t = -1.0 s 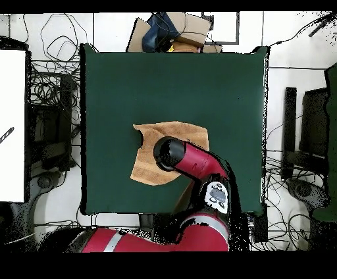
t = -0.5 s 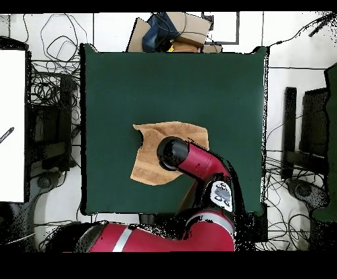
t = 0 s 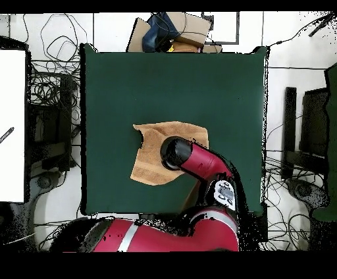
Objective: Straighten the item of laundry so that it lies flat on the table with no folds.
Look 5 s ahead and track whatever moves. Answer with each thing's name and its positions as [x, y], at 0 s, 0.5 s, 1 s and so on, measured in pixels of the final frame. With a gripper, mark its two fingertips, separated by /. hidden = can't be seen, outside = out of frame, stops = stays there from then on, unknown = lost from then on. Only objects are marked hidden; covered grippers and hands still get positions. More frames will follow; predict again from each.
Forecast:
tan towel: [167, 151] [167, 151] [168, 150] [170, 148] [173, 145] [174, 144] stops
gripper: [176, 151]/[185, 155] [177, 149]/[186, 154] [178, 146]/[187, 150] [180, 142]/[188, 146] [185, 137]/[193, 142] [185, 136]/[194, 141] [184, 136]/[190, 140] [186, 138]/[186, 138] [186, 138]/[186, 138] [186, 131]/[186, 131] [185, 132]/[185, 132]

